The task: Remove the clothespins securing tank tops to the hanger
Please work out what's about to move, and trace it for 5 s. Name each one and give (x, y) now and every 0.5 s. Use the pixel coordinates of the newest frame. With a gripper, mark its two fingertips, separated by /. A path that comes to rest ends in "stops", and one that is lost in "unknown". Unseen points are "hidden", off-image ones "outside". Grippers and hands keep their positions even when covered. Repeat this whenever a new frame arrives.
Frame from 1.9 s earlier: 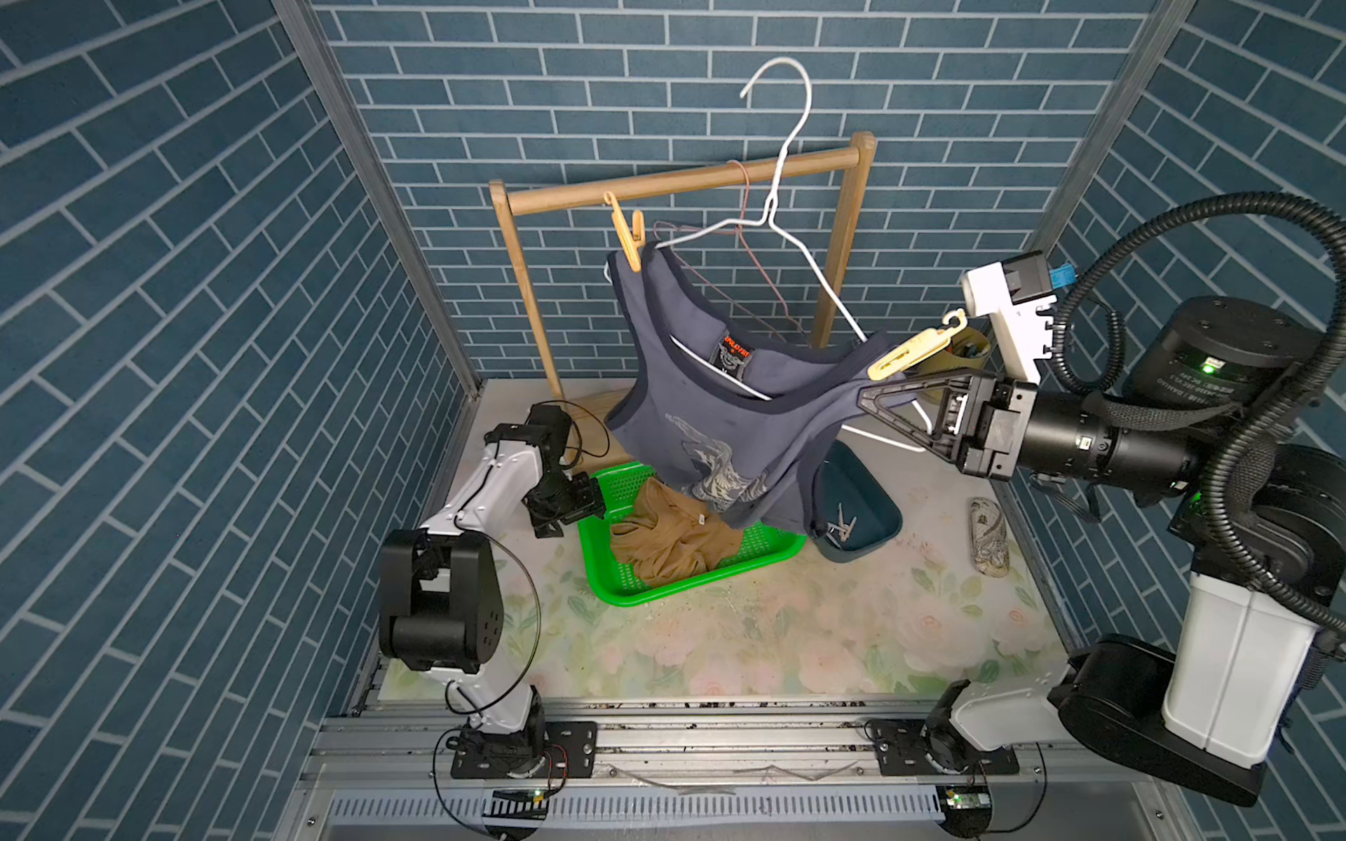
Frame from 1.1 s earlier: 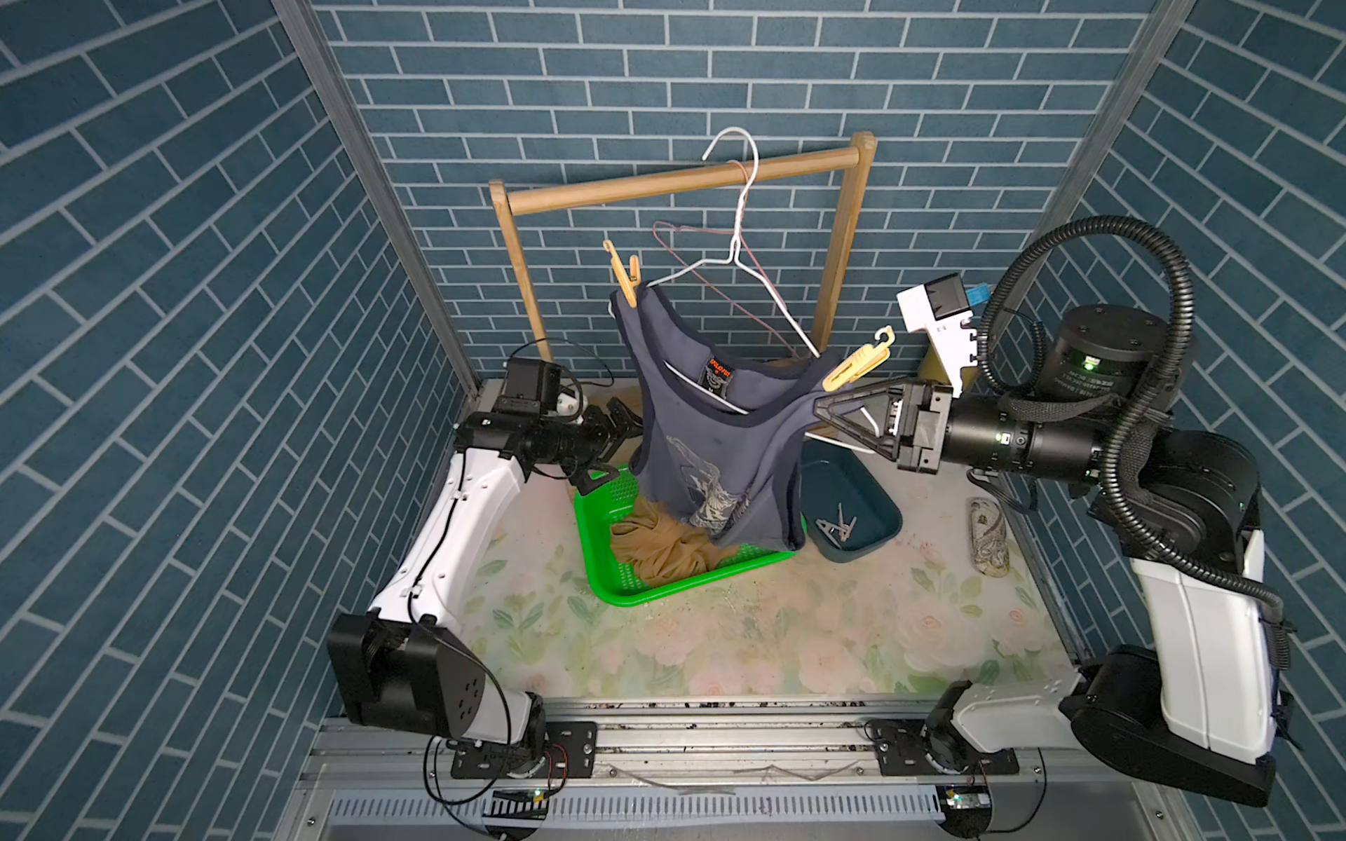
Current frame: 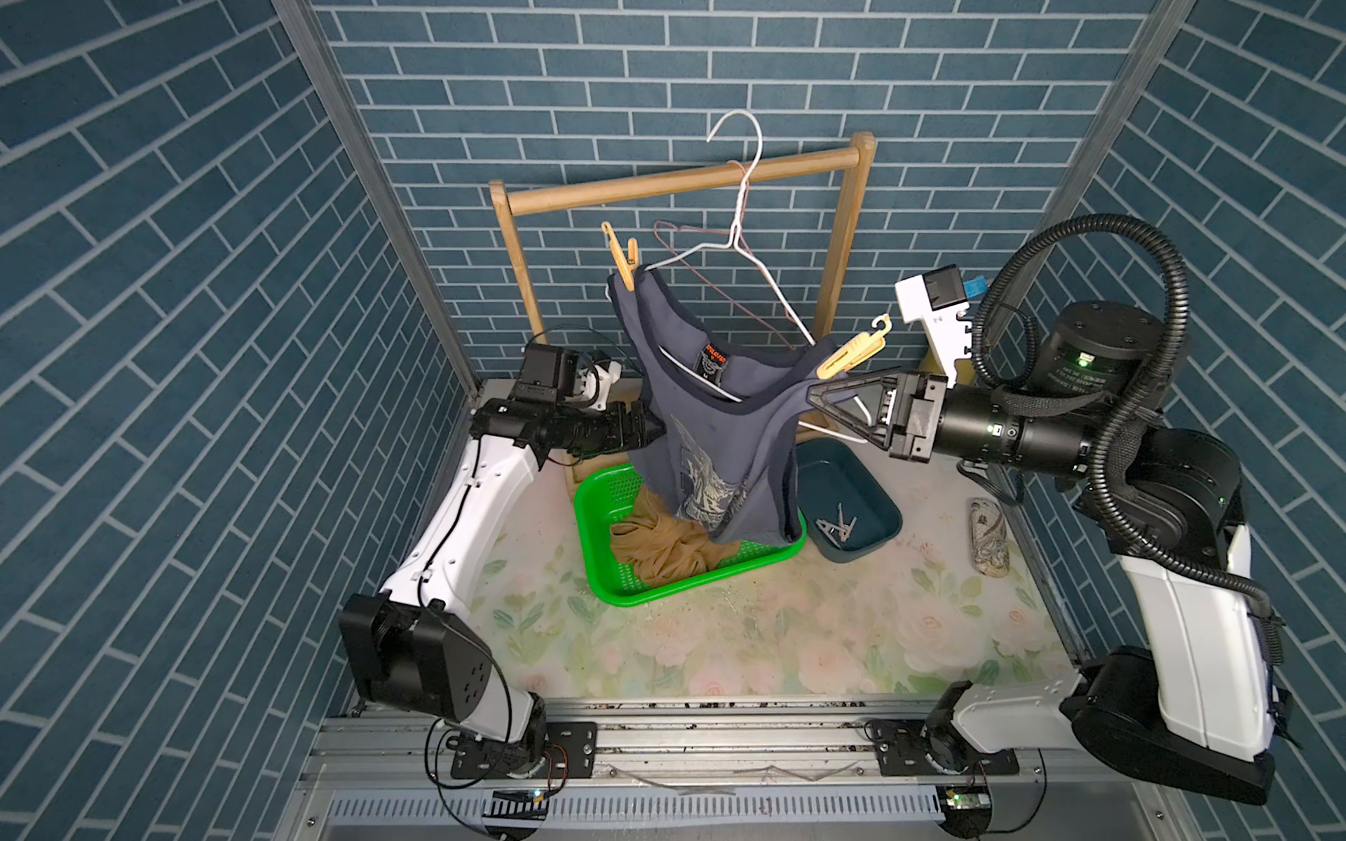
white wire hanger: (738, 299) (736, 293) (742, 229) (713, 260) (681, 314) (664, 329) (703, 375) (715, 397) (708, 418) (686, 446) (661, 448)
navy tank top: (717, 425) (715, 421) (709, 382) (697, 418) (682, 463) (665, 467) (684, 480) (697, 492) (699, 505) (692, 522) (685, 523)
orange clothespin: (623, 259) (621, 245) (603, 167) (588, 210) (580, 284) (570, 309) (614, 358) (627, 379) (628, 403) (623, 442) (599, 446)
orange clothespin: (852, 351) (850, 345) (865, 295) (826, 312) (779, 339) (757, 343) (794, 389) (803, 411) (790, 430) (757, 458) (720, 458)
robot's left gripper: (626, 437)/(665, 428) (662, 418)/(663, 418) (667, 365)/(668, 364) (660, 395)/(661, 394) (600, 482)/(618, 471) (590, 456)/(612, 444) (593, 455)/(615, 442) (588, 429)/(611, 415) (566, 436)/(603, 409) (559, 454)/(594, 418) (551, 470)/(591, 430)
robot's right gripper: (808, 394)/(808, 394) (803, 388)/(803, 388) (821, 324)/(821, 324) (794, 337)/(794, 337) (750, 432)/(751, 432) (728, 317)/(728, 317) (773, 437)/(774, 437) (818, 403)/(818, 403) (772, 465)/(773, 465) (751, 496)/(753, 496) (737, 467)/(739, 466)

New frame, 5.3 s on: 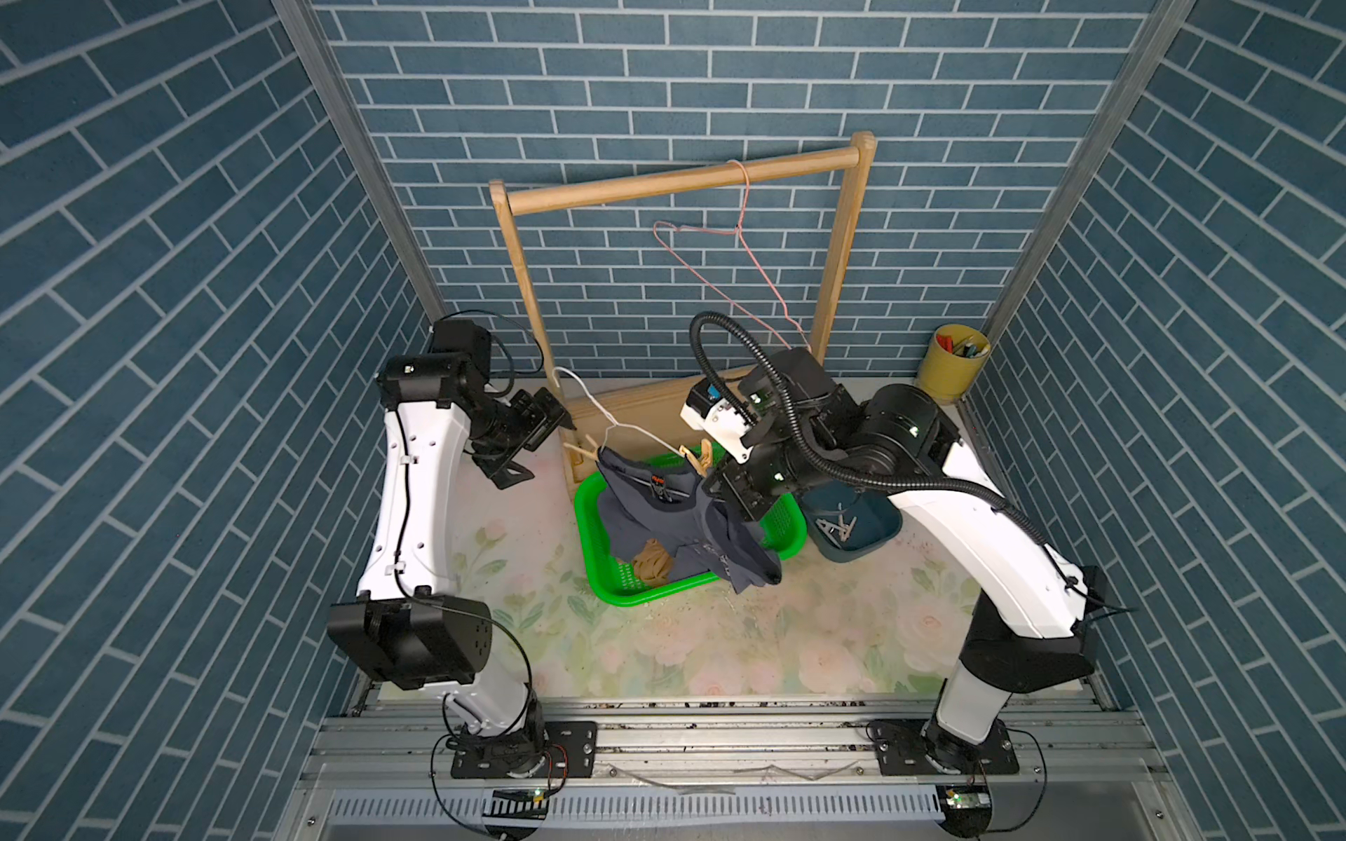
white wire hanger: (646, 450) (624, 467) (610, 476) (602, 479) (598, 483) (642, 472) (687, 468) (676, 486) (667, 490) (714, 462) (805, 398)
navy tank top: (681, 524) (677, 529) (675, 532) (672, 534) (670, 535) (678, 532) (687, 533) (673, 543) (654, 545) (680, 529) (746, 494)
orange clothespin: (585, 448) (572, 471) (571, 471) (565, 472) (557, 477) (553, 490) (581, 507) (645, 500) (682, 470) (686, 463) hidden
orange clothespin: (698, 458) (676, 488) (661, 506) (651, 512) (644, 525) (696, 512) (746, 496) (733, 506) (727, 503) (777, 472) (873, 427)
green plastic basket: (688, 521) (688, 521) (688, 521) (688, 521) (688, 521) (688, 521) (689, 521) (677, 521) (652, 521) stops
brown tank top: (675, 532) (675, 532) (675, 532) (675, 532) (675, 532) (675, 532) (677, 532) (665, 532) (642, 532) stops
robot's left gripper: (534, 473)/(574, 428) (551, 481)/(580, 441) (559, 485)/(581, 452) (563, 481)/(575, 463) (560, 481)/(570, 468) (547, 488)/(558, 478) (558, 507)/(569, 496) (641, 497)/(653, 487) (677, 466)/(688, 457) (690, 457)/(703, 450) (749, 452)/(763, 448)
robot's right gripper: (706, 490)/(708, 489) (691, 516)/(692, 514) (690, 518)/(692, 516) (687, 518)/(689, 516) (684, 523)/(685, 520) (698, 532)/(699, 530) (768, 523)/(770, 522) (733, 532)/(734, 532) (705, 519)/(706, 519) (775, 513)/(776, 513) (903, 474)/(905, 474)

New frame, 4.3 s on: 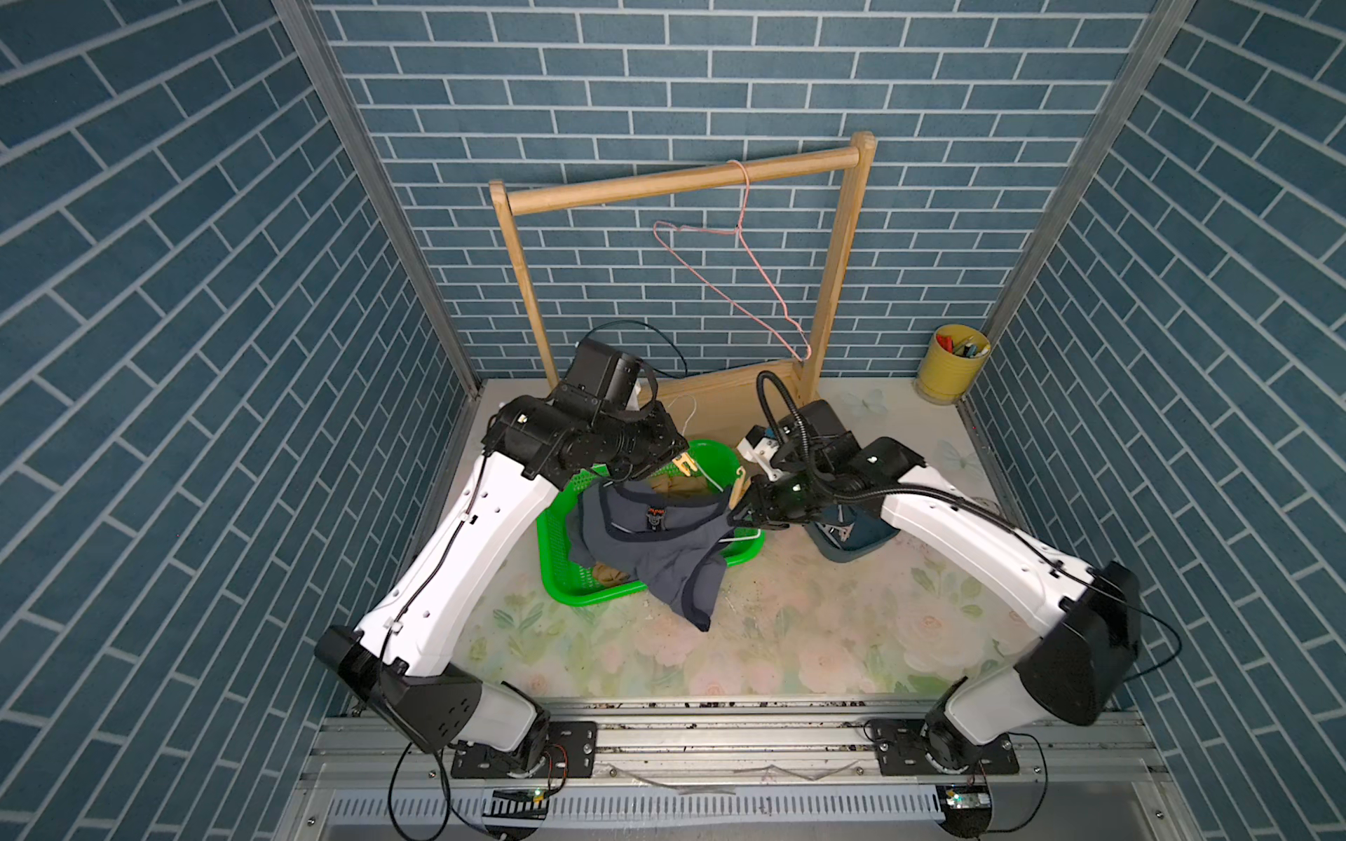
white wire hanger: (677, 488) (769, 424) (861, 360) (867, 344) (834, 360) (801, 364) (792, 364) (794, 374) (798, 381) (803, 374) (815, 384)
navy tank top: (654, 542) (720, 508) (786, 474) (787, 467) (766, 477) (744, 469) (740, 468) (742, 474) (747, 477) (750, 475) (758, 467)
orange clothespin: (738, 490) (835, 445) (931, 400) (924, 383) (880, 376) (856, 366) (852, 367) (854, 376) (857, 384) (865, 381) (890, 411)
robot's left gripper: (676, 454)/(688, 445) (721, 455)/(735, 448) (784, 471)/(798, 468) (785, 467)/(800, 465) (824, 500)/(841, 501) (827, 512)/(842, 514) (851, 511)/(867, 514) (825, 497)/(844, 498) (822, 515)/(853, 517) (832, 492)/(878, 495) (812, 533)/(864, 544)
robot's right gripper: (732, 520)/(733, 520) (858, 502)/(860, 502) (920, 428)/(922, 429) (905, 407)/(907, 408) (857, 411)/(859, 411) (831, 397)/(833, 397) (830, 399)/(831, 400) (833, 412)/(835, 413) (836, 419)/(837, 420) (843, 412)/(844, 413) (865, 447)/(866, 448)

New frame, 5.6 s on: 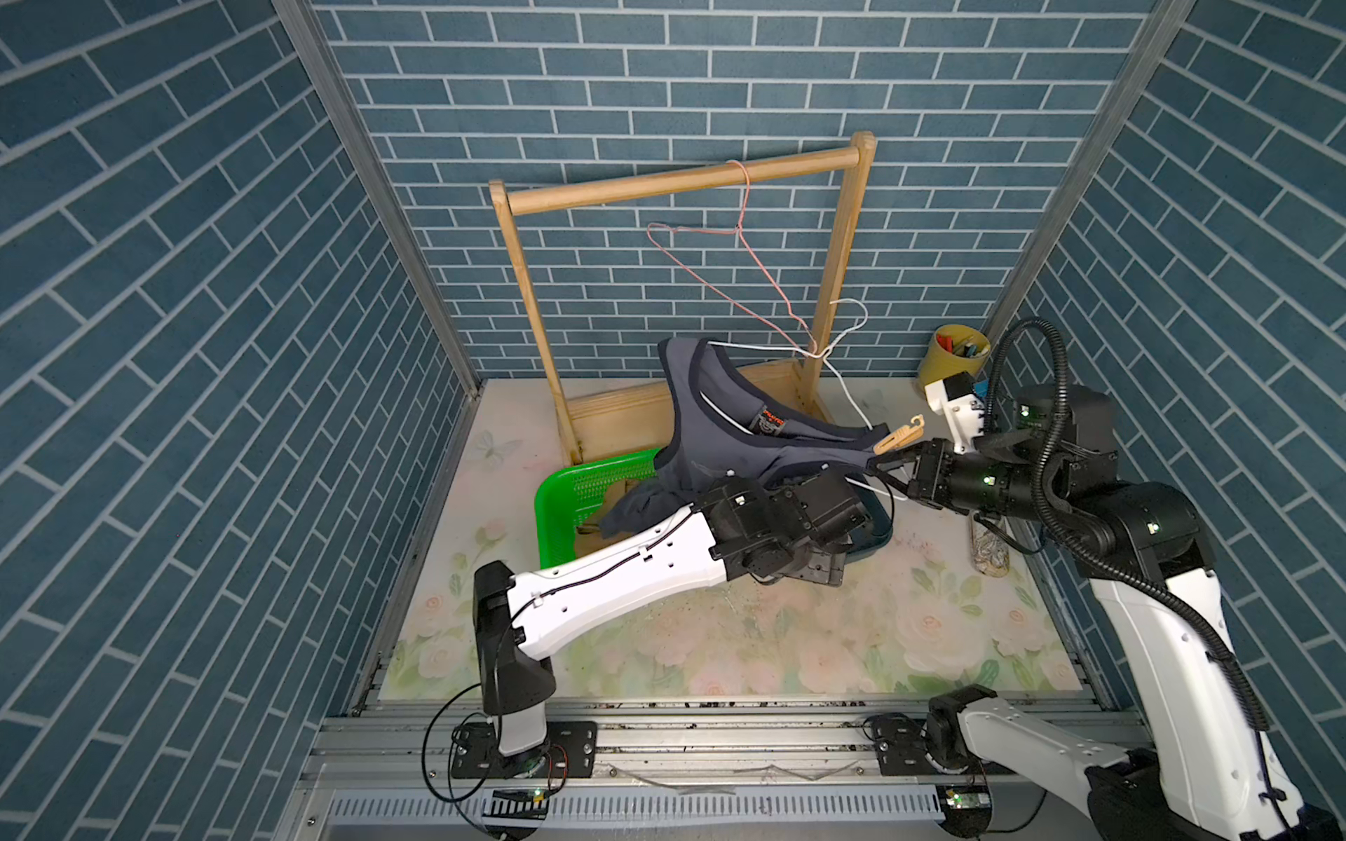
white wire hanger: (799, 393) (806, 393) (809, 393) (796, 395) (763, 402) (732, 408) (717, 412) (711, 412) (694, 427) (700, 416) (699, 428)
navy tank top: (742, 446) (751, 462) (756, 477) (749, 486) (732, 496) (715, 502) stops
orange clothespin: (900, 435) (888, 417) (879, 403) (876, 413) (857, 430) (827, 433) (809, 438) (795, 446) (782, 463) (780, 452) (770, 455)
robot's left gripper: (776, 547)/(833, 558) (847, 571)/(913, 593) (835, 561)/(906, 589) (700, 510)/(769, 506) (576, 480)/(620, 428) (598, 451)/(628, 402) (619, 427)/(638, 391) (627, 399)/(632, 386) (642, 386)/(643, 384) (653, 392)/(655, 374) (659, 402)/(660, 393)
robot's right gripper: (871, 464)/(872, 464) (852, 437)/(854, 437) (853, 437)/(854, 438) (845, 439)/(846, 439) (831, 464)/(832, 464) (797, 468)/(798, 467) (789, 474)/(790, 473) (773, 485)/(774, 485) (764, 496)/(765, 495) (761, 488)/(762, 487) (759, 483)/(760, 482)

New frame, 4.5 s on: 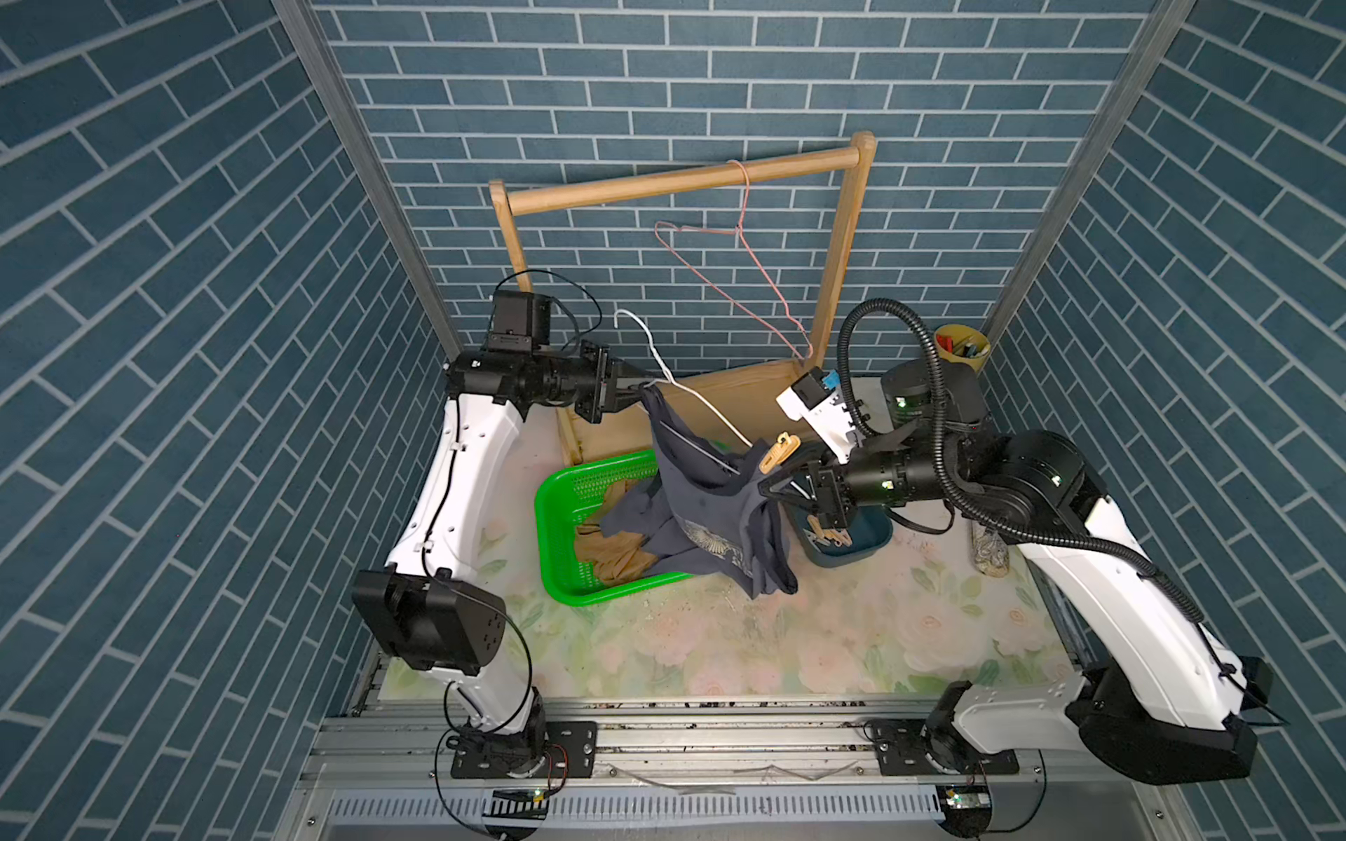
white wire hanger: (700, 416) (699, 428) (681, 431) (639, 419) (602, 410) stops
navy tank top: (707, 500) (707, 504) (696, 502) (668, 492) (644, 486) (642, 492) stops
orange clothespin: (780, 452) (770, 455) (752, 451) (722, 436) (694, 423) (697, 418) (703, 413) (704, 409) (700, 404) stops
robot's left gripper: (653, 392)/(655, 374) (659, 402)/(660, 393) (648, 400)/(648, 398) (554, 377)/(554, 374) (506, 391)/(505, 387) (516, 408)/(515, 404) (529, 414)/(528, 412) (541, 422)/(539, 420) (546, 411)/(545, 409) stops
robot's right gripper: (761, 488)/(762, 487) (759, 483)/(760, 482) (763, 484)/(781, 462) (733, 427)/(756, 401) (706, 432)/(728, 408) (704, 434)/(726, 408) (696, 440)/(717, 412) (683, 431)/(695, 415) (675, 430)/(693, 408) (674, 424)/(687, 406) (681, 417)/(687, 408)

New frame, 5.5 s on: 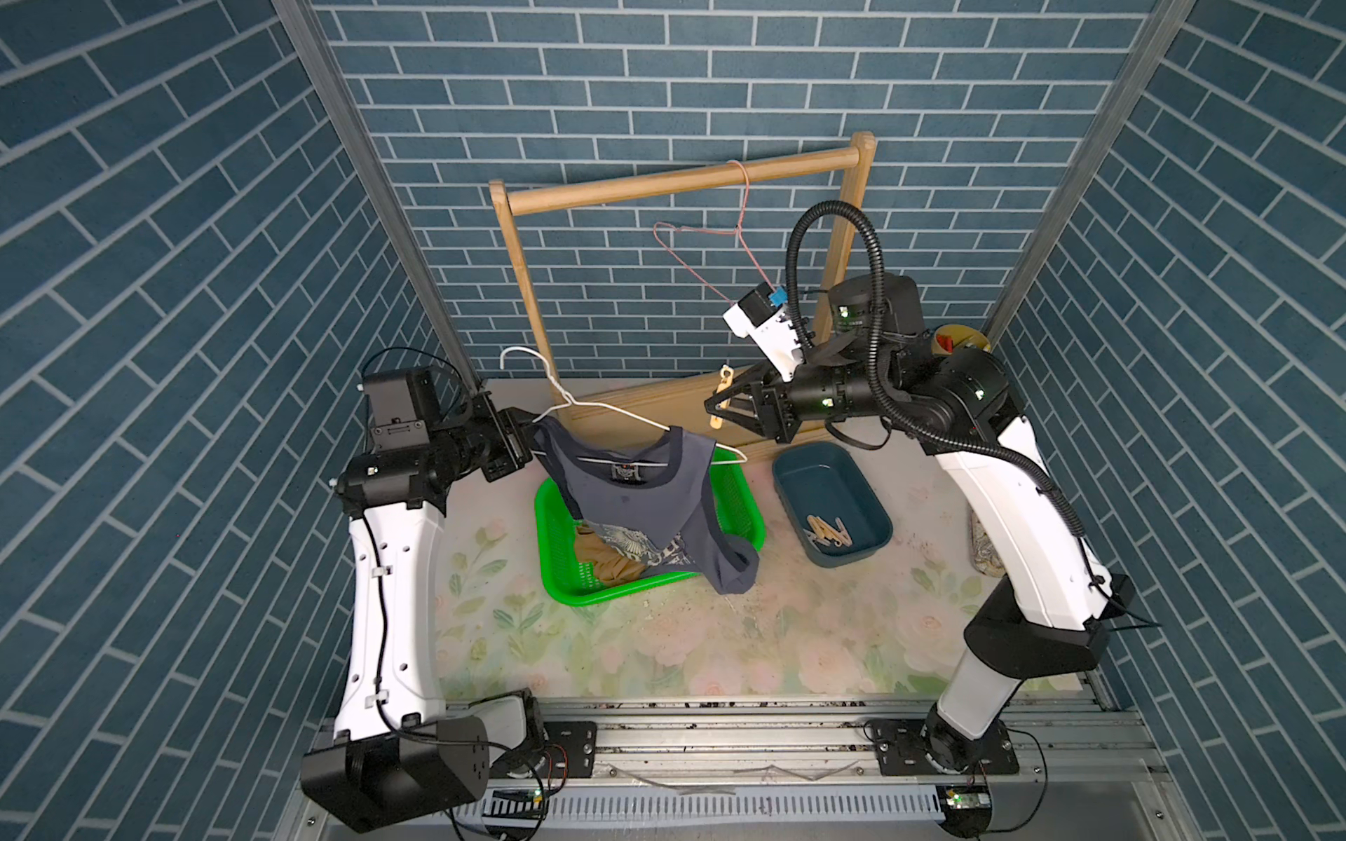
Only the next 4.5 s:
white wire hanger: (612, 420) (614, 431) (614, 438) (616, 443) (615, 444) (590, 399) (577, 399) (574, 427) (573, 444) (572, 456)
navy tank top: (648, 500) (648, 509) (650, 513) (650, 516) (648, 515) (634, 479) (617, 476) (610, 490) stops
orange clothespin: (719, 397) (801, 463) (832, 496) (826, 494) (824, 505) stops
robot's left gripper: (545, 420)/(544, 417) (546, 430)/(545, 427) (546, 434)/(545, 431) (547, 435)/(546, 433) (546, 439)/(545, 436) (529, 412)/(528, 409) (478, 337)/(477, 334) (496, 396)/(495, 393) (498, 378)/(497, 375) (506, 382)/(506, 380)
robot's right gripper: (709, 405)/(716, 397) (795, 469)/(804, 466) (826, 500)/(836, 499) (818, 497)/(829, 497) (816, 494)/(845, 496) (752, 438)/(781, 439) (709, 394)/(740, 395) (645, 432)/(674, 429) (638, 488)/(668, 485) (629, 477)/(656, 473)

